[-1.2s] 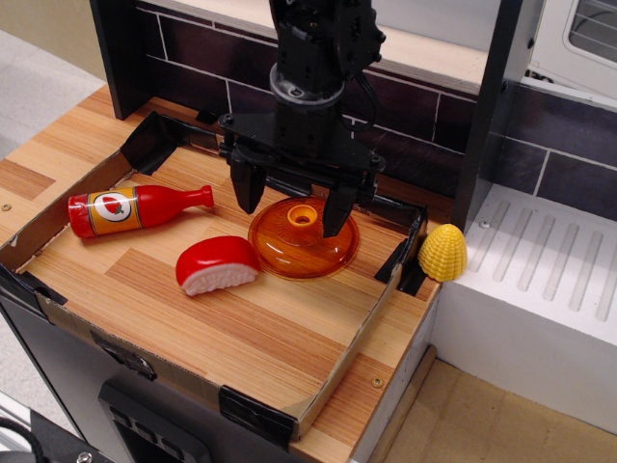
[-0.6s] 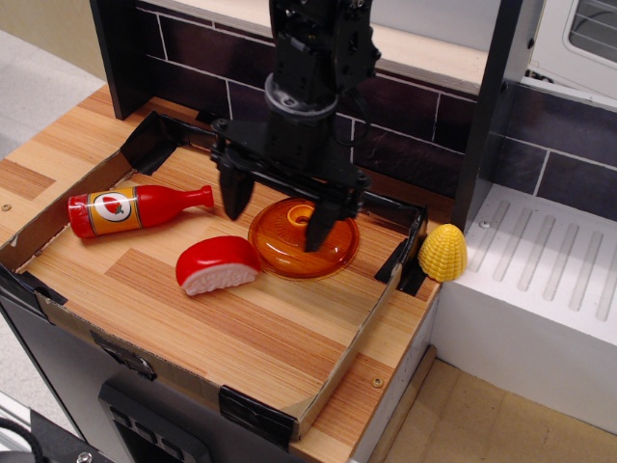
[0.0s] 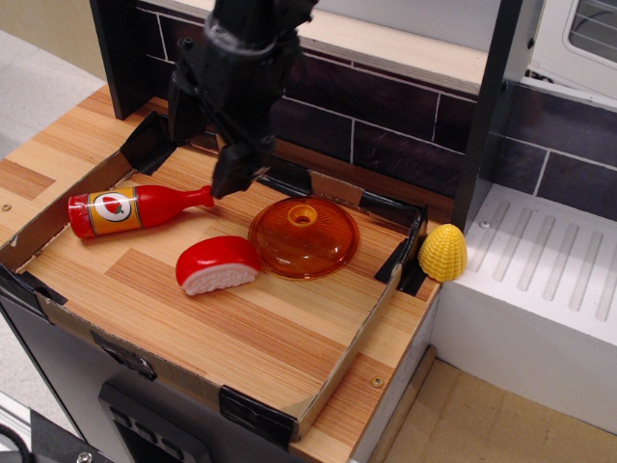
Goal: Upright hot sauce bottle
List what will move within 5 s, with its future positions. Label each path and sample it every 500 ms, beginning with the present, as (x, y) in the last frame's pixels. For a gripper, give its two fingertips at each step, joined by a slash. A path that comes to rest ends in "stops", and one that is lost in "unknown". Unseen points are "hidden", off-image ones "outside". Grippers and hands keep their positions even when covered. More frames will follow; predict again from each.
red hot sauce bottle: (135, 208) (135, 208) (135, 208) (135, 208) (135, 208) (136, 197) (137, 179) (206, 188) (266, 205) (314, 231) (342, 249)
black robot gripper: (179, 143)/(218, 197) (174, 146)/(192, 199) (181, 161)/(188, 216) (188, 174)/(190, 215) (194, 186)/(193, 214) (197, 176)/(196, 198) (197, 150)/(199, 170) (256, 150)/(259, 169) (310, 152)/(314, 172) (356, 157)/(362, 181) (384, 163)/(391, 187)

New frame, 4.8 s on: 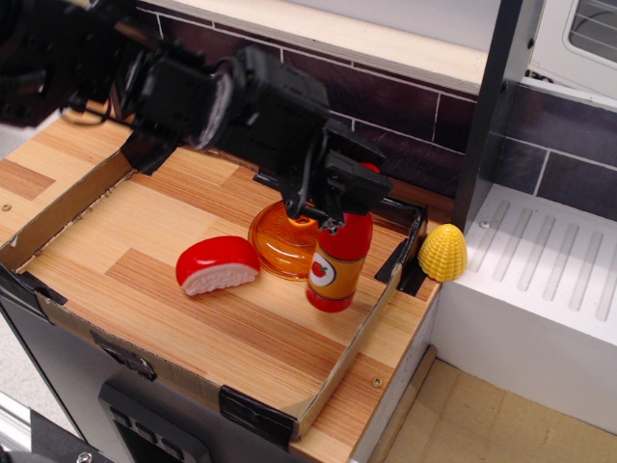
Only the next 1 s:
black robot gripper: (384, 159)/(390, 187) (384, 168)/(392, 188) (384, 176)/(393, 188)

